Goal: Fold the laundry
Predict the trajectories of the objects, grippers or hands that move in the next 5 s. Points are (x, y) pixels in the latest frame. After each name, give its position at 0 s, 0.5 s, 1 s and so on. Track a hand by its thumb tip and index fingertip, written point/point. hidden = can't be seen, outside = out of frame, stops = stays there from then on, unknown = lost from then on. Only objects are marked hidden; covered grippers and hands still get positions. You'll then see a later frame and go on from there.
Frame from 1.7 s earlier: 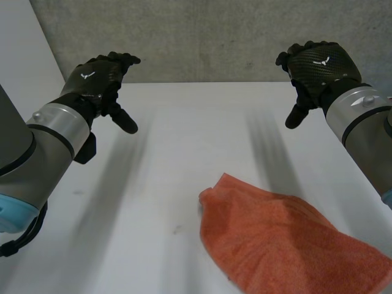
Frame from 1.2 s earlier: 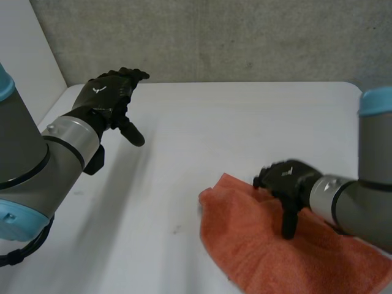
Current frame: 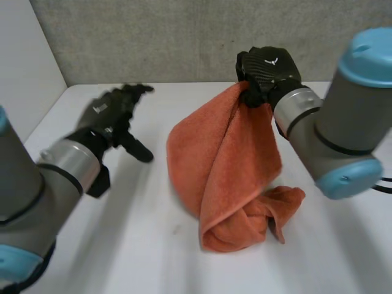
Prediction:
orange towel: (229, 171) (231, 149) (233, 127) (234, 113) (230, 136) (226, 158) (224, 167) (224, 167) (224, 167) (213, 164) (195, 163)
left robot hand: (150, 159)/(153, 89) (145, 121)/(149, 73) (140, 83)/(146, 58) (136, 60)/(143, 51) (135, 100)/(142, 77) (134, 139)/(141, 103) (130, 160)/(136, 126) (122, 167)/(128, 145) (115, 175)/(121, 164) (116, 144)/(123, 134) (107, 128)/(114, 118)
right robot hand: (244, 98)/(241, 83) (271, 81)/(270, 64) (298, 64)/(298, 45) (316, 61)/(316, 38) (297, 114)/(291, 80) (278, 167)/(266, 122) (269, 190)/(255, 140) (266, 193)/(253, 144) (264, 195)/(251, 147) (257, 196)/(251, 149) (268, 176)/(262, 143)

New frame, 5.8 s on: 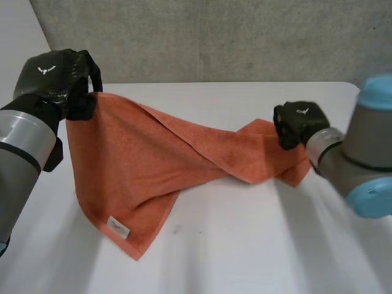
orange towel: (168, 162) (165, 161) (162, 161) (157, 162) (177, 155) (209, 116) (219, 119) (227, 142) (229, 146) (225, 151) (216, 168)
left robot hand: (92, 102)/(99, 92) (91, 100)/(97, 90) (89, 97)/(95, 87) (88, 103)/(94, 93) (90, 115)/(96, 106) (97, 80)/(102, 70) (89, 117)/(94, 105) (81, 134)/(86, 124) (81, 137)/(85, 126) (68, 151)/(74, 142) (60, 162)/(68, 155)
right robot hand: (284, 145)/(279, 134) (264, 160)/(261, 141) (245, 175)/(244, 149) (263, 151)/(264, 137) (324, 113)/(318, 102) (329, 57)/(321, 44) (305, 120)/(296, 106) (309, 184)/(311, 156) (323, 203)/(324, 175) (351, 186)/(345, 174) (360, 176)/(345, 162)

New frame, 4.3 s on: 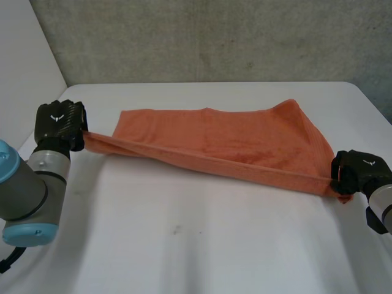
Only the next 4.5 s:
orange towel: (232, 143) (216, 164) (216, 175) (214, 171) (213, 167) (211, 162) (211, 162) (223, 163) (266, 165) (251, 162)
left robot hand: (81, 142)/(86, 132) (47, 165)/(56, 159) (80, 159)/(88, 151) (92, 158)/(98, 132) (105, 157)/(109, 113) (117, 156)/(120, 94) (117, 160)/(120, 97) stops
right robot hand: (334, 186)/(334, 176) (375, 187)/(361, 171) (336, 160)/(321, 147) (339, 167)/(327, 147) (342, 174)/(332, 148) (345, 181)/(338, 148) (341, 182)/(335, 152) (337, 182)/(333, 156) outside (274, 109)/(266, 93)

